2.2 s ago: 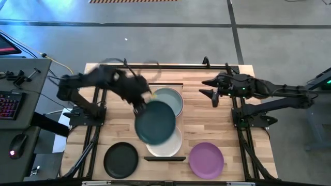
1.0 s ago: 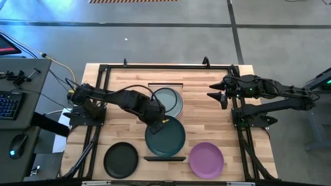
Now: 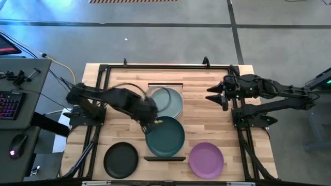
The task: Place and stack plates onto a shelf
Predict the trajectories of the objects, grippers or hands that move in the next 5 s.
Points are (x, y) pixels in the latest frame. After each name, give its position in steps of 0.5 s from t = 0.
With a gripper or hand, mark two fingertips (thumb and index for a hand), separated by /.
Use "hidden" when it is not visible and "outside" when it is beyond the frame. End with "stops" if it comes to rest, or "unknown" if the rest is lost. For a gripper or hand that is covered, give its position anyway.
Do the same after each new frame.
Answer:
robot's left gripper: (146, 116)/(149, 120) (138, 102)/(140, 104) (143, 112)/(143, 112) (137, 98)/(137, 98) (137, 98)/(137, 98) (137, 98)/(137, 98) (140, 113)/(140, 113) (141, 121)/(141, 121) (144, 128)/(144, 128) (144, 135)/(144, 135) (143, 137)/(143, 137)
robot's right gripper: (206, 97)/(207, 91) (185, 115)/(185, 114) (177, 117)/(178, 117) (175, 113)/(175, 113) (173, 117)/(173, 117) (174, 121)/(174, 121) (187, 112)/(187, 112) (187, 112)/(187, 112) (186, 113)/(186, 113) (180, 121)/(180, 121) (181, 117)/(181, 117)

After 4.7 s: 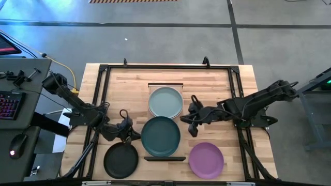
robot's left gripper: (143, 137)/(143, 137) (140, 140)/(140, 140) (140, 142)/(140, 142) (142, 140)/(142, 140) (146, 134)/(146, 134) (145, 136)/(145, 136) (141, 113)/(141, 113) (142, 108)/(142, 108) (144, 109)/(144, 109) (142, 107)/(142, 107) (139, 101)/(139, 101)
robot's right gripper: (181, 119)/(181, 119) (188, 129)/(188, 129) (184, 144)/(184, 144) (180, 143)/(180, 143) (178, 137)/(178, 137) (187, 130)/(187, 130) (178, 103)/(178, 103) (174, 105)/(174, 105) (174, 112)/(174, 112) (185, 104)/(185, 104) (211, 142)/(211, 142)

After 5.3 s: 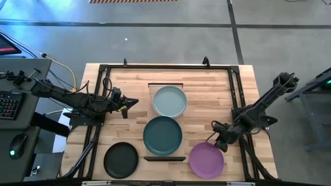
purple plate: (206, 160) (206, 160) (212, 165) (208, 153) (181, 113) (171, 100) stops
robot's left gripper: (139, 100)/(139, 100) (139, 100)/(139, 100) (138, 100)/(138, 100) (132, 94)/(132, 94) (132, 92)/(132, 92) (133, 95)/(133, 95) (132, 95)/(132, 95) (132, 101)/(132, 101) (117, 137)/(117, 138) (119, 138)/(119, 144) (119, 140)/(119, 146)
robot's right gripper: (215, 146)/(216, 142) (215, 150)/(217, 144) (216, 151)/(216, 150) (224, 151)/(224, 151) (191, 95)/(191, 95) (182, 92)/(182, 92) (180, 91)/(182, 89) (189, 95)/(192, 90) (200, 102)/(203, 99) (193, 108)/(196, 104) (192, 115)/(193, 110)

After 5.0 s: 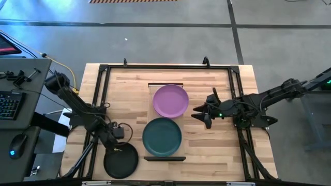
black plate: (121, 160) (122, 162) (128, 147) (142, 136) (160, 136) stops
robot's left gripper: (119, 140)/(119, 146) (121, 144)/(121, 146) (112, 150)/(112, 150) (136, 111)/(136, 111) (151, 119)/(151, 119) (154, 122)/(154, 123) (151, 118)/(153, 122) (142, 88)/(145, 93) (137, 88)/(137, 94) (130, 96)/(130, 101) (129, 98)/(129, 99)
robot's right gripper: (192, 115)/(193, 110) (192, 115)/(194, 110) (192, 116)/(194, 110) (192, 114)/(194, 108) (192, 115)/(194, 109) (193, 116)/(195, 110) (193, 116)/(194, 110) (192, 109)/(191, 103) (192, 99)/(191, 94) (192, 99)/(192, 93) (196, 100)/(195, 94)

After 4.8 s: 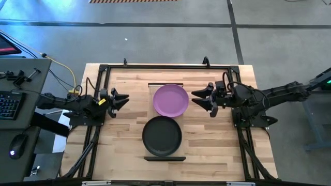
robot's right gripper: (192, 99)/(192, 93) (207, 99)/(206, 93) (217, 99)/(216, 96) (211, 106)/(211, 105) (208, 110)/(208, 110) stops

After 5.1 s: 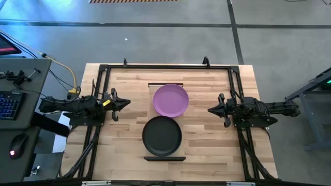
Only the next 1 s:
human hand: outside (2, 158)/(13, 144) (5, 150)/(13, 136)

